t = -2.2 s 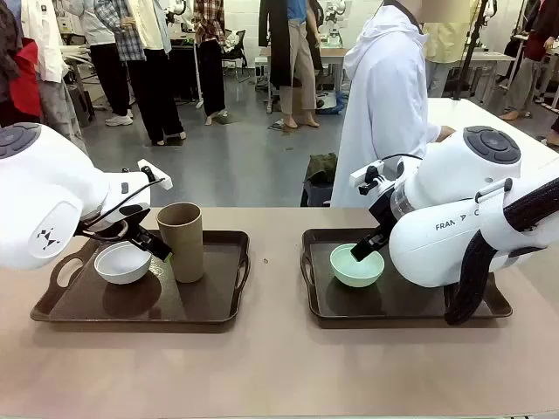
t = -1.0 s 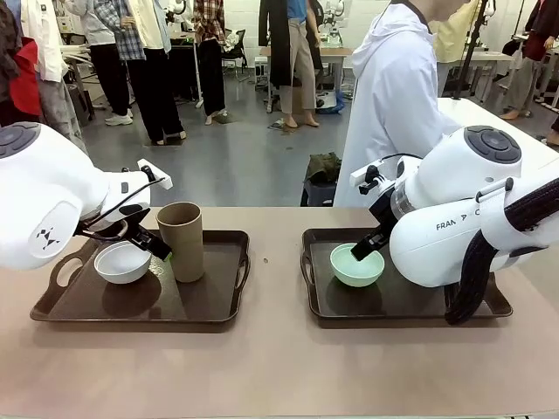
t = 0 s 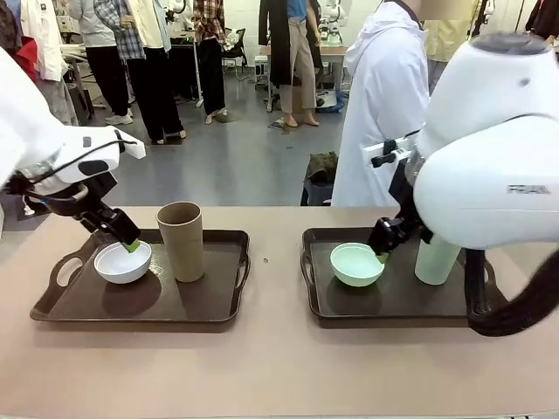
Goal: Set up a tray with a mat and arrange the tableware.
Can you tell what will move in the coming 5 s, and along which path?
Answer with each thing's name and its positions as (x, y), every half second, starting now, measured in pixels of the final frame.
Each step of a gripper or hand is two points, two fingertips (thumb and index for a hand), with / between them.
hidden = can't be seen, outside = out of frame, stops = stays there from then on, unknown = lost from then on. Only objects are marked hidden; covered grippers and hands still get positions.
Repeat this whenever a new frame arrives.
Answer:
beige cloth mat: hidden (475, 129) (440, 134) (396, 140) (328, 142) (264, 147) (235, 156) (206, 166) (168, 176) (157, 176) (152, 174)
hand on the left: outside (476, 124)/(480, 132) (433, 129)/(437, 137) (380, 135)/(382, 143) (306, 133)/(305, 141) (245, 133)/(244, 139) (218, 139)/(220, 143) (185, 150)/(187, 154) (142, 162)/(140, 167) (129, 163)/(126, 167) (124, 161)/(121, 165)
hand on the right: outside (456, 114)/(465, 114) (429, 120)/(437, 121) (395, 128)/(402, 130) (343, 132)/(349, 137) (289, 140)/(290, 148) (260, 152)/(259, 161) (233, 162)/(234, 171) (198, 170)/(202, 178) (189, 169)/(193, 177) (186, 167)/(190, 174)
robot's left gripper: (132, 249)/(96, 230) (114, 231)/(77, 220) (65, 189)/(49, 199) (23, 196)/(20, 225) (26, 210)/(17, 239) (21, 207)/(14, 237) stops
robot's right gripper: (426, 242)/(384, 260) (470, 240)/(423, 245) (553, 219)/(519, 200) outside outside stops

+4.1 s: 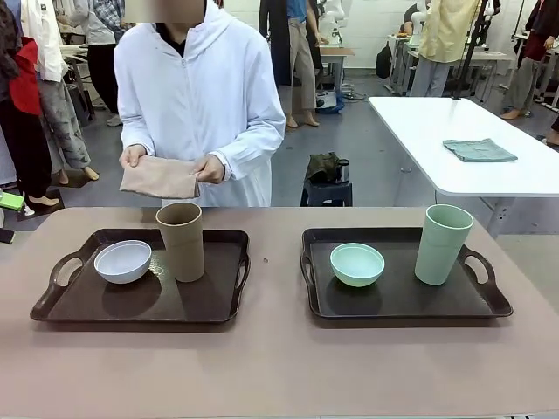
beige cloth mat: (161, 178) (156, 176) (151, 174) (147, 172) (153, 171) (166, 165) (184, 166) (188, 171) (188, 174) (194, 174) (198, 174)
hand on the left: (134, 165)/(131, 169) (128, 163)/(125, 167) (123, 160)/(119, 165) (118, 158)/(114, 162) (123, 157)/(119, 162) (135, 161)/(131, 165) (157, 154)/(155, 162) (173, 140)/(176, 151) (180, 129)/(187, 142) (182, 127)/(189, 140) (185, 131)/(191, 142)
hand on the right: (191, 171)/(196, 179) (188, 169)/(193, 176) (185, 166)/(190, 174) (182, 164)/(187, 171) (187, 158)/(193, 166) (193, 142)/(197, 150) (191, 134)/(194, 142) (185, 129)/(191, 139) (183, 128)/(191, 139) (190, 133)/(194, 141) (191, 133)/(195, 142)
robot's left gripper: (22, 207)/(14, 238) (22, 207)/(14, 238) (22, 207)/(14, 237) (22, 207)/(14, 237) (22, 207)/(14, 237) (22, 206)/(14, 236) (11, 189)/outside (5, 199)/outside (33, 185)/outside (24, 186)/outside (62, 186)/(19, 188)
robot's right gripper: outside outside outside outside outside outside (543, 187)/(519, 179) (409, 188)/(392, 194) (375, 175)/(349, 185) (373, 176)/(349, 187) (331, 182)/(324, 212)

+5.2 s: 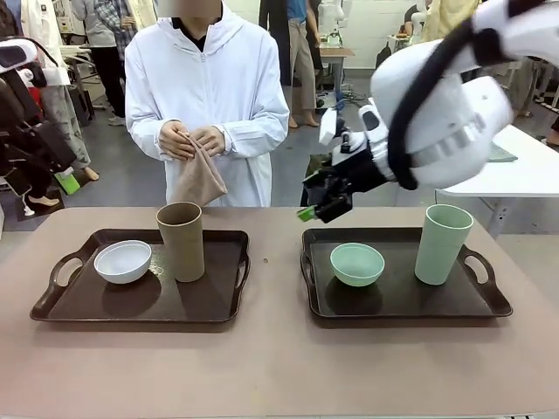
beige cloth mat: (199, 175) (198, 172) (198, 170) (197, 164) (188, 168) (179, 148) (175, 139) (186, 142) (202, 139) (198, 145) (183, 149)
hand on the left: (186, 132)/(191, 142) (185, 131)/(187, 140) (185, 130)/(183, 137) (172, 124)/(168, 129) (136, 124)/(131, 131) (117, 78)/(118, 85) (153, 59)/(150, 68) (181, 78)/(179, 86) (176, 95)/(179, 101) (168, 90)/(167, 97) (171, 83)/(165, 90)
hand on the right: (191, 134)/(196, 142) (191, 133)/(195, 141) (190, 132)/(194, 139) (201, 125)/(202, 132) (245, 126)/(244, 133) (255, 142)/(253, 150) (221, 130)/(218, 136) (187, 83)/(184, 91) (197, 81)/(197, 89) (205, 88)/(209, 97) (188, 91)/(193, 101)
robot's left gripper: (73, 193)/(28, 193) (93, 218)/(52, 217) (104, 217)/(64, 216) (104, 219)/(64, 218) (96, 228)/(55, 226) (105, 244)/(66, 239) (113, 253)/(75, 249) (132, 260)/(96, 257) (121, 264)/(105, 263) (109, 257)/(103, 257) (105, 263)/(103, 263)
robot's right gripper: (301, 188)/(296, 217) (255, 219)/(254, 243) (245, 224)/(244, 248) (238, 224)/(238, 248) (219, 229)/(218, 253) (202, 226)/(198, 248) (191, 234)/(187, 256) (181, 237)/(177, 259) (176, 240)/(174, 255) (177, 237)/(174, 256) (173, 246)/(172, 250)

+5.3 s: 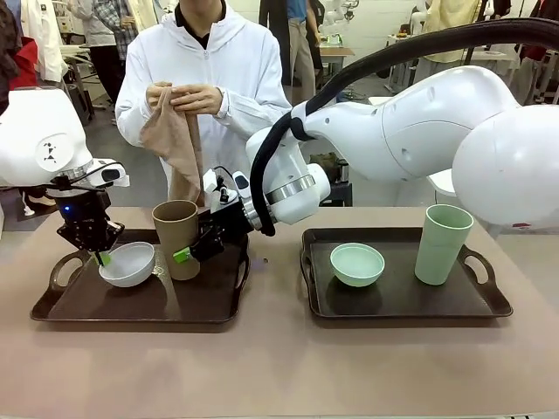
white bowl: (128, 264) (95, 237) (63, 209) (38, 189) (41, 194) stops
tall brown cup: (178, 240) (168, 217) (158, 195) (150, 176) stops
beige cloth mat: (177, 147) (180, 146) (183, 145) (184, 142) (171, 136) (157, 177) (144, 221) (138, 261) (143, 294) stops
hand on the left: (170, 84)/(164, 91) (148, 82)/(143, 90) (125, 80)/(122, 89) (104, 74)/(103, 84) (80, 61)/(83, 72) (53, 125)/(44, 131) (28, 205)/(21, 213) (17, 258)/(14, 273) (43, 264)/(32, 278) (99, 218)/(87, 219) (116, 209)/(110, 216)
hand on the right: (173, 90)/(170, 101) outside outside outside outside (248, 179)/(245, 188) (245, 210)/(241, 221) (235, 254)/(237, 270) (230, 258)/(241, 272) (245, 219)/(250, 223) (255, 208)/(256, 215)
robot's left gripper: (105, 263)/(104, 263) (102, 260)/(101, 260) (39, 205)/(38, 205) (6, 183)/(5, 183) (9, 187)/(7, 187) stops
robot's right gripper: (176, 242)/(174, 255) (175, 236)/(173, 255) (149, 188)/(145, 211) (155, 176)/(149, 201) stops

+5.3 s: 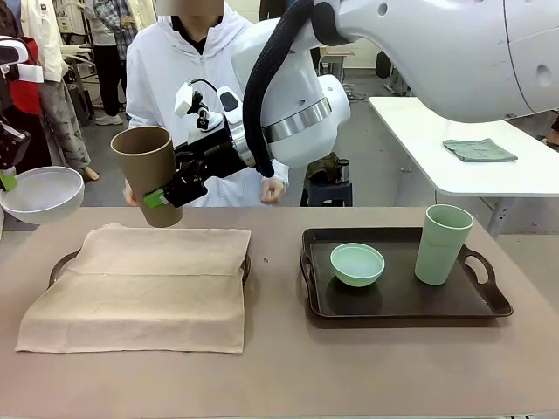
white bowl: (41, 194) (62, 213) (94, 239) (102, 247) (109, 251) (123, 262) (128, 266) stops
tall brown cup: (150, 176) (167, 195) (180, 231) (179, 236) (182, 241) (185, 246) stops
hand on the left: (136, 196)/(134, 204) outside outside outside outside outside outside outside outside outside (492, 147)/(496, 155)
hand on the right: (264, 194)/(263, 201) (266, 206)/(271, 213) outside outside outside outside outside outside outside outside (452, 132)/(460, 134)
robot's left gripper: (9, 187)/(7, 187) (32, 206)/(31, 206) (69, 233)/(68, 233) (76, 241)/(75, 241) (81, 245)/(80, 245) (101, 259)/(100, 259) (116, 259)/(88, 256) (106, 253)/(76, 251) (93, 235)/(61, 229) (100, 213)/(68, 202) (119, 185)/(86, 174)
robot's right gripper: (153, 176)/(147, 200) (171, 193)/(166, 216) (179, 231)/(175, 254) (178, 234)/(175, 257) (182, 239)/(179, 261) (184, 243)/(180, 265) (183, 241)/(179, 266) (207, 244)/(201, 267) (255, 238)/(244, 263) (303, 219)/(274, 236) (332, 209)/(286, 218)

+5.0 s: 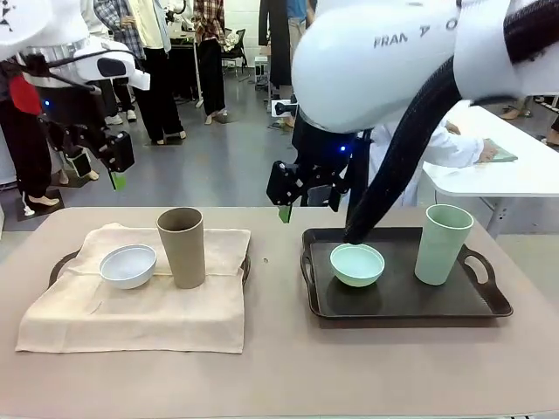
teal cloth mat: (479, 150) (482, 149) (480, 141) (467, 142) (413, 155) (375, 164) (371, 173) (373, 175) (374, 178) (371, 179) (355, 174)
hand on the left: (492, 147)/(496, 155) (493, 147)/(496, 155) (491, 139)/(492, 145) (465, 140)/(466, 145) outside (341, 155)/(341, 163) (332, 164)/(335, 171) (333, 166)/(336, 173) (334, 168)/(337, 175) (331, 168)/(333, 175) (317, 163)/(319, 170)
hand on the right: (452, 132)/(460, 134) (465, 132)/(474, 135) (467, 121)/(480, 123) (456, 127)/(467, 129) outside (394, 153)/(400, 159) (395, 154)/(404, 161) (397, 156)/(407, 163) (400, 159)/(409, 166) (398, 160)/(406, 168) (382, 157)/(390, 164)
robot's left gripper: (119, 185)/(86, 174) (118, 187)/(86, 175) (118, 187)/(86, 175) (118, 187)/(86, 175) (113, 193)/(81, 187) (117, 189)/(87, 193) (77, 168)/(56, 185) (49, 166)/(30, 191) (17, 173)/outside stops
robot's right gripper: (332, 209)/(286, 218) (332, 205)/(285, 215) (331, 205)/(285, 215) (331, 205)/(285, 215) (349, 197)/(303, 203) (425, 188)/(380, 183) (492, 200)/(455, 182) (526, 214)/(499, 186) outside/(542, 193) outside/(547, 197) outside/(547, 197)

